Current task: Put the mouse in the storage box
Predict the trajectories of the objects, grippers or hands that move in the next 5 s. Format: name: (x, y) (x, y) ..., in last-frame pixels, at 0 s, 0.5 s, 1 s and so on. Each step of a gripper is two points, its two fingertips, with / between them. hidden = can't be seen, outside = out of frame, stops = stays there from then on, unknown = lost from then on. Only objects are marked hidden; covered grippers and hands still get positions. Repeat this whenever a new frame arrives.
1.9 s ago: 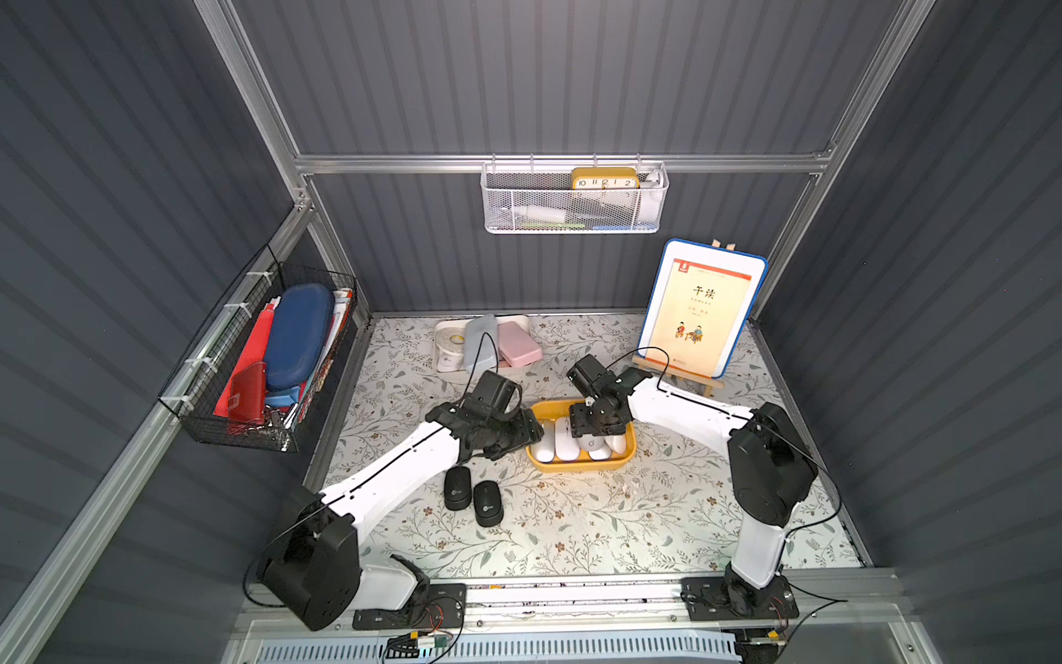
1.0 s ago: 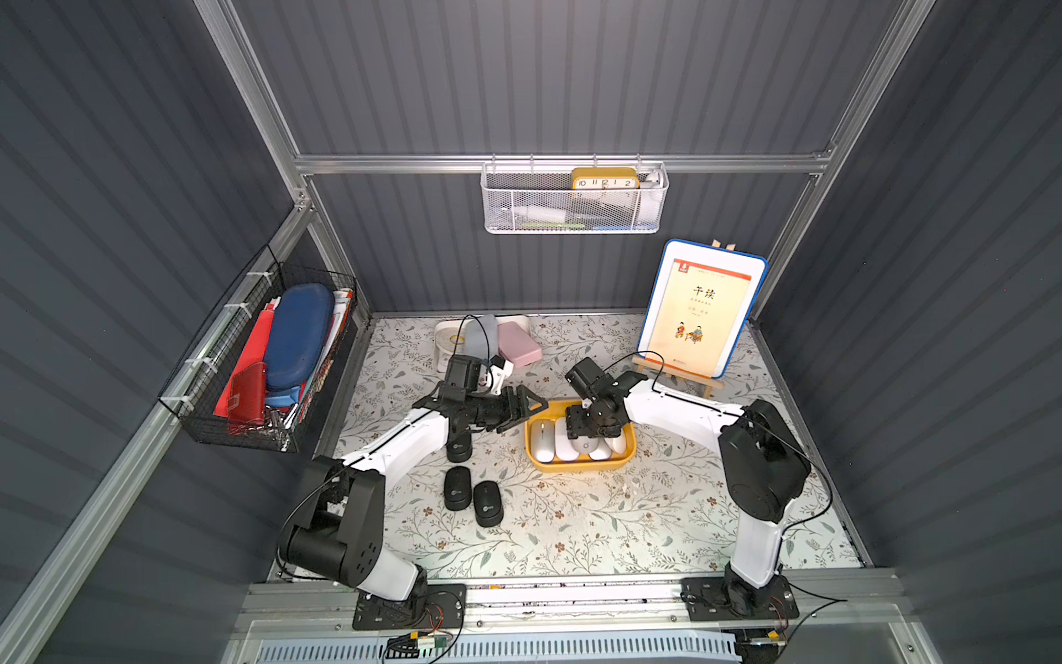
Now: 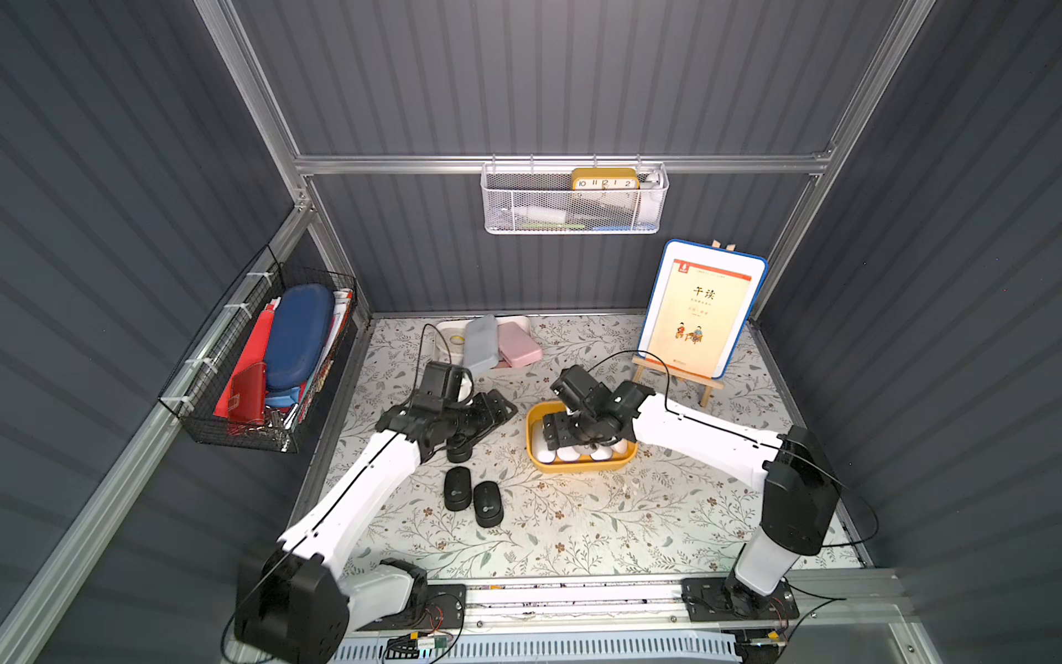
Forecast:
black mouse: (488, 503) (488, 503) (488, 503) (488, 503) (488, 503) (498, 501) (526, 466) (550, 433) (552, 427) (548, 434) (548, 435)
robot's left gripper: (490, 428)/(515, 411) (441, 486)/(462, 458) (443, 485)/(464, 458) (446, 470)/(467, 443) (444, 465)/(465, 439) (447, 461)/(468, 436) (456, 448)/(478, 423) (495, 428)/(518, 412) (509, 410)/(532, 398) (504, 406)/(528, 394) (496, 418)/(521, 404)
robot's right gripper: (546, 436)/(580, 429) (475, 502)/(513, 484) (474, 517)/(511, 500) (473, 518)/(507, 502) (474, 513)/(505, 497) (489, 512)/(513, 500) (505, 481)/(532, 469) (548, 421)/(573, 416) (541, 432)/(564, 428) (535, 438)/(560, 435) (533, 437)/(563, 431)

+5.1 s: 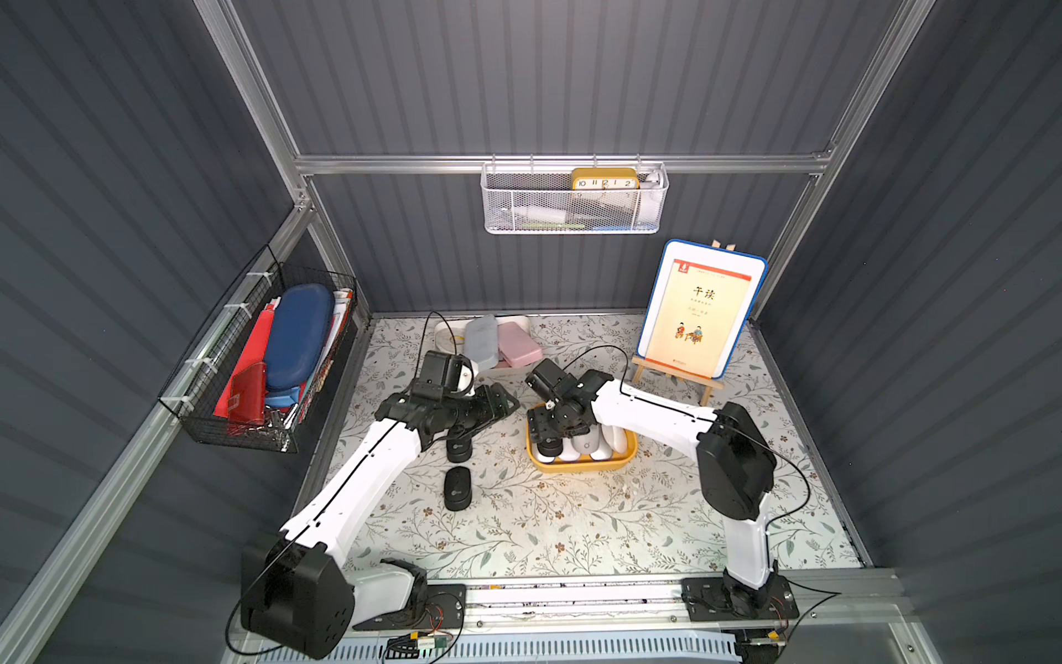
black mouse: (458, 488) (458, 488) (458, 488) (458, 488) (460, 486) (468, 483) (469, 482) (495, 464) (527, 441) (551, 431) (559, 435)
robot's left gripper: (491, 420)/(517, 405) (447, 464)/(479, 451) (439, 497)/(474, 482) (443, 503)/(477, 485) (448, 506)/(480, 488) (456, 498)/(487, 481) (459, 498)/(482, 485) (471, 481)/(495, 468) (514, 451)/(537, 442) (551, 436)/(574, 430) (564, 432)/(587, 426)
robot's right gripper: (533, 434)/(564, 427) (545, 435)/(577, 427) (547, 454)/(578, 444) (556, 457)/(587, 448) (565, 455)/(596, 445) (561, 456)/(592, 447) (564, 456)/(594, 448) (570, 459)/(601, 452) (565, 475)/(589, 467) (629, 445)/(661, 447) (627, 454)/(659, 457)

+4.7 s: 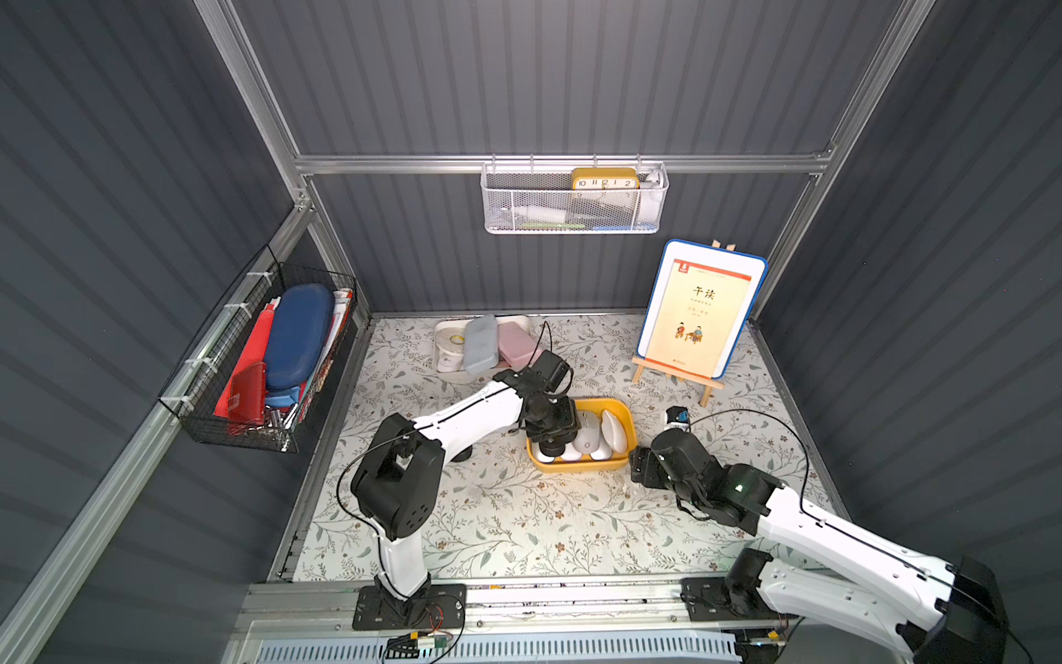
robot's left gripper: (555, 434)/(578, 427) (565, 431)/(589, 425) (565, 447)/(588, 440) (561, 450)/(588, 442) (556, 428)/(585, 419) (475, 434)/(502, 417) (452, 433)/(480, 420) (446, 446)/(475, 435) (442, 454)/(472, 442) stops
robot's right gripper: (630, 455)/(663, 457) (625, 453)/(657, 455) (623, 454)/(654, 456) (620, 456)/(652, 458) (611, 463)/(641, 464) (542, 486)/(569, 477) (538, 482)/(567, 474) (521, 472)/(549, 467) (521, 466)/(548, 459) (523, 468)/(550, 461) (530, 466)/(557, 458)

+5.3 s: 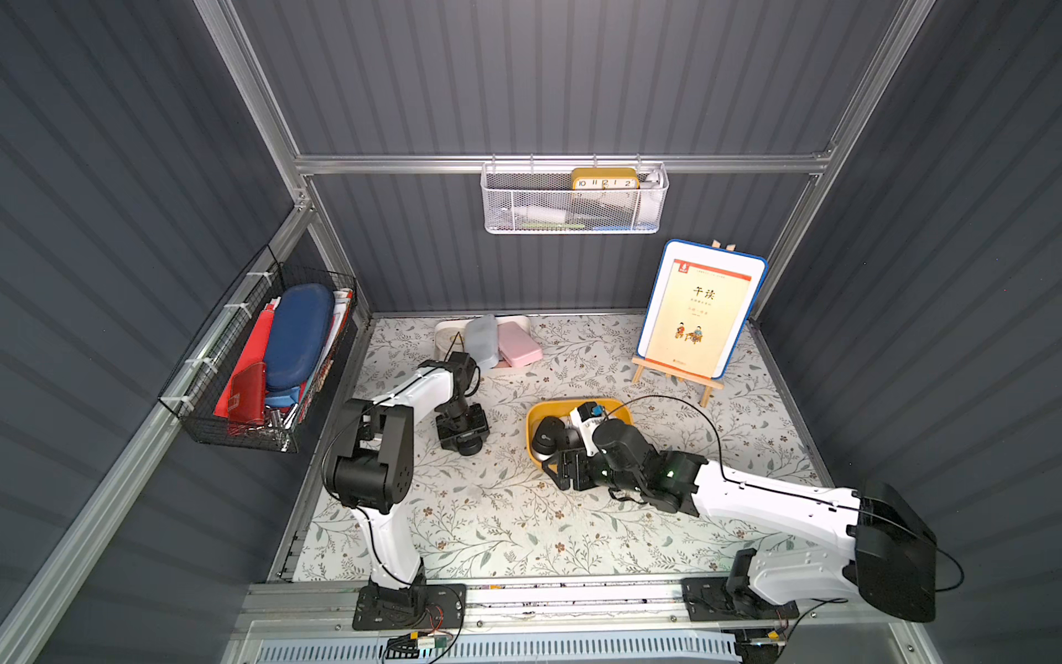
black mouse: (468, 437) (503, 403) (584, 415) (608, 431) (609, 438) stops
robot's left gripper: (459, 449)/(483, 441) (493, 410)/(518, 404) (574, 420)/(599, 417) (599, 436)/(625, 433) (601, 448)/(626, 446) (597, 448)/(627, 446) (594, 440)/(628, 438) (566, 387)/(613, 385) (499, 374)/(543, 387) (427, 353)/(471, 358) (402, 403)/(439, 398)
robot's right gripper: (544, 465)/(572, 458) (608, 434)/(635, 440) (655, 442)/(683, 459) (643, 452)/(668, 467) (646, 451)/(670, 465) (645, 456)/(671, 470) (645, 456)/(670, 468) (652, 427)/(683, 437) (656, 376)/(700, 378) (648, 363)/(692, 354) (665, 387)/(705, 381)

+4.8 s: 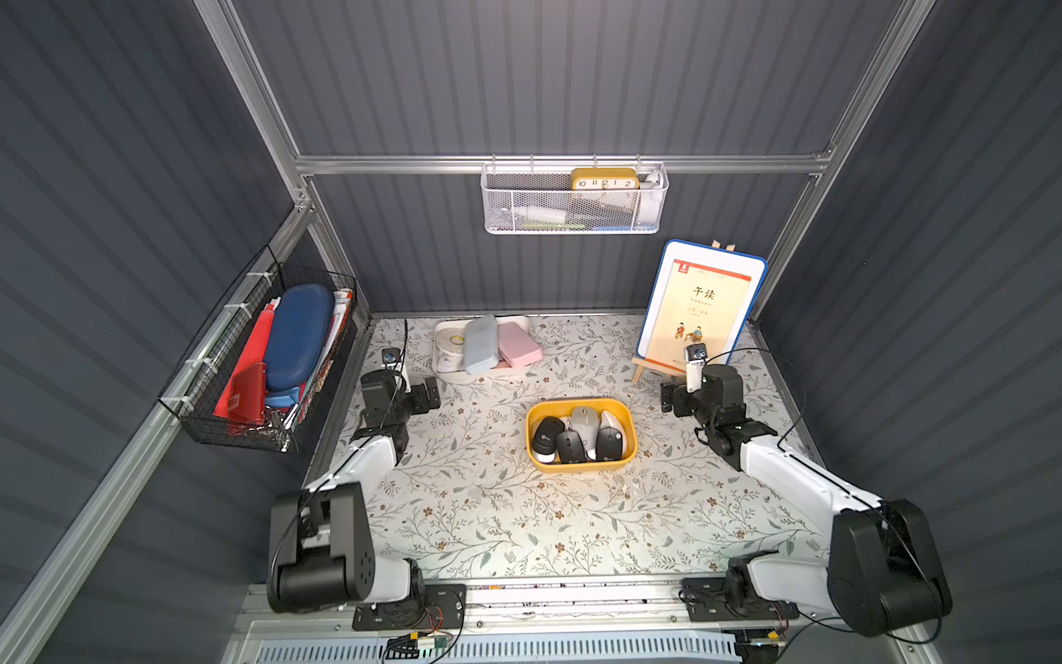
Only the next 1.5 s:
robot's left gripper: (396, 384)/(435, 381) (394, 407)/(432, 399) (393, 394)/(430, 386) (393, 394)/(430, 386)
robot's right gripper: (663, 383)/(703, 376) (664, 388)/(703, 382) (675, 410)/(713, 410) (676, 395)/(714, 396)

